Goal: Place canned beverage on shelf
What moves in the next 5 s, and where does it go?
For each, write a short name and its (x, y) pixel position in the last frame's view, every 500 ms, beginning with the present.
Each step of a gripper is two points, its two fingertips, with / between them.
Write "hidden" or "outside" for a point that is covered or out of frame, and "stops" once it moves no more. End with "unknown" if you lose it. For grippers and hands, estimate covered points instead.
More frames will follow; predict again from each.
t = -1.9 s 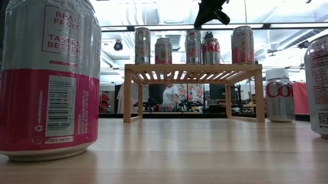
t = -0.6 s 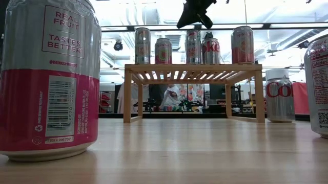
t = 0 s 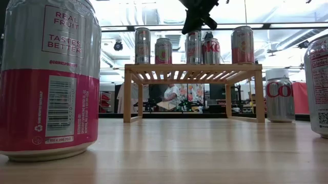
robot's left gripper: outside outside outside outside (190, 2)/(190, 2) (192, 18)/(192, 18) (189, 24)/(189, 24) (186, 28)/(186, 28) stops
robot's right gripper: (184, 33)/(184, 33) (186, 34)/(186, 34) (191, 19)/(191, 19) (199, 9)/(199, 9) (202, 17)/(202, 17) (205, 23)/(205, 23) (205, 26)/(205, 26) (205, 26)/(205, 26) (207, 28)/(207, 28) (206, 29)/(207, 29) (202, 34)/(202, 34)

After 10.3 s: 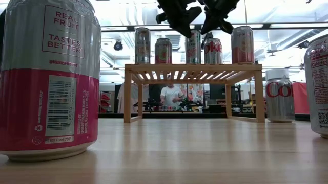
robot's left gripper: (190, 31)/(190, 31) (188, 33)/(188, 33) (187, 35)/(187, 35) (189, 34)/(189, 34) (190, 33)/(190, 33) (190, 33)/(190, 33) (190, 34)/(190, 34) (190, 34)/(190, 34) (189, 35)/(189, 35) (184, 15)/(184, 15) (148, 10)/(148, 10)
robot's right gripper: (202, 34)/(202, 34) (200, 40)/(200, 40) (200, 40)/(200, 40) (200, 39)/(200, 39) (198, 38)/(198, 38) (199, 35)/(199, 35) (199, 36)/(199, 36) (199, 32)/(199, 32) (200, 30)/(200, 30) (205, 10)/(205, 10) (207, 1)/(207, 1)

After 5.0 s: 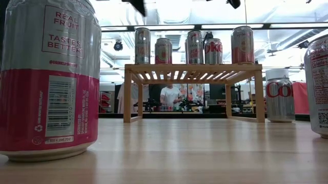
robot's left gripper: (148, 10)/(148, 10) outside outside outside outside outside outside outside outside outside outside
robot's right gripper: (207, 1)/(207, 1) (201, 2)/(201, 2) (200, 2)/(200, 2) (199, 2)/(199, 2) (199, 2)/(199, 2) (196, 7)/(197, 7) stops

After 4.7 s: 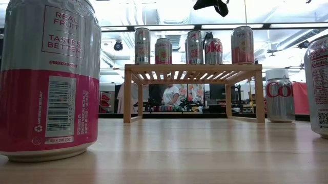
slim silver can: hidden hidden hidden hidden (5, 28) hidden (142, 4) (154, 5) (161, 5) (165, 4) (170, 3)
robot's right gripper: (196, 8)/(196, 8) (196, 8)/(196, 8) (196, 8)/(196, 8) (196, 8)/(196, 8) (199, 3)/(199, 3) outside outside outside outside/(163, 2) outside/(152, 5) outside

